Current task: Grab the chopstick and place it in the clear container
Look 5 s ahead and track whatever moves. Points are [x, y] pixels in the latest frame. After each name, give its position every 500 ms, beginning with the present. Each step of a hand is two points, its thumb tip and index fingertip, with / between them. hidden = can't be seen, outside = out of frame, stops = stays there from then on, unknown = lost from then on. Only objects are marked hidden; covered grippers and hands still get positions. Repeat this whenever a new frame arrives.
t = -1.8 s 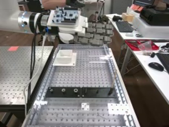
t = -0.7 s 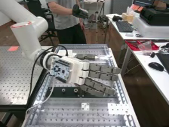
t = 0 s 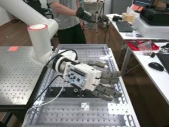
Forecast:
white and grey robot hand: [107, 66]/[121, 74] [109, 68]/[121, 74] [111, 67]/[120, 72] [111, 68]/[120, 71] [112, 68]/[120, 71] [113, 69]/[120, 72] [114, 70]/[121, 72] [115, 71]/[121, 73] stops
human hand, in black glove on the left: [91, 15]/[93, 20] [93, 15]/[95, 19] [93, 16]/[95, 19] [94, 16]/[96, 20] [94, 16]/[96, 20] [94, 16]/[96, 20] [95, 17]/[96, 20] [95, 17]/[96, 20] stops

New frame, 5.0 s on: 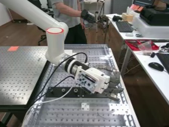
wooden chopstick: [114, 81] [117, 75] [121, 69] [124, 63] [119, 49] [104, 44] [97, 39] [92, 35] [93, 37] [94, 42] [95, 46]
white and grey robot hand: [115, 72]/[119, 73] [118, 68]/[123, 70] [120, 64]/[127, 66] [123, 60]/[131, 63] [119, 45]/[126, 46] [105, 34]/[109, 35] [98, 31]/[101, 33] [93, 29]/[96, 31] [95, 31]/[98, 33] [96, 35]/[99, 37] [97, 39]/[101, 40]
human hand, in black glove on the left: [95, 18]/[96, 21] [96, 15]/[97, 17] [96, 11]/[97, 14] [97, 8]/[98, 11] [91, 2]/[92, 4] [88, 1]/[89, 3] [88, 1]/[89, 3] [88, 1]/[90, 3] [89, 1]/[90, 4] [89, 3]/[90, 5] [90, 4]/[90, 7]

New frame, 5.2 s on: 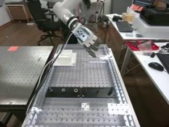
wooden chopstick: [95, 48] [97, 50] [98, 51] [98, 53] [98, 55] [98, 56] stops
white and grey robot hand: [98, 40]/[101, 41] [100, 43]/[104, 45] [102, 44]/[105, 46] [102, 45]/[105, 47] [102, 47]/[106, 48] [102, 46]/[107, 49] [102, 45]/[109, 49] [102, 36]/[110, 41] [101, 26]/[110, 31] [99, 19]/[111, 23] [98, 13]/[112, 15]
human hand, in black glove on the left: [90, 4]/[90, 7] [91, 5]/[91, 7] [91, 5]/[91, 8] [92, 6]/[91, 8] [92, 6]/[92, 9] [92, 6]/[92, 9] [93, 4]/[92, 8] [89, 1]/[89, 4] outside outside outside

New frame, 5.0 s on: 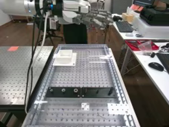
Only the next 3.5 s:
white and grey robot hand: [98, 13]/[112, 15] outside [112, 0]/[131, 1] [114, 0]/[135, 1] [116, 0]/[139, 2] [118, 1]/[140, 4] [117, 1]/[140, 3] [114, 0]/[133, 0]
human hand, bare on the right: outside [117, 24]/[122, 26] [118, 27]/[124, 28] [119, 27]/[124, 28] [119, 27]/[125, 27] [119, 27]/[124, 28] [120, 26]/[125, 26] [97, 31]/[102, 31]

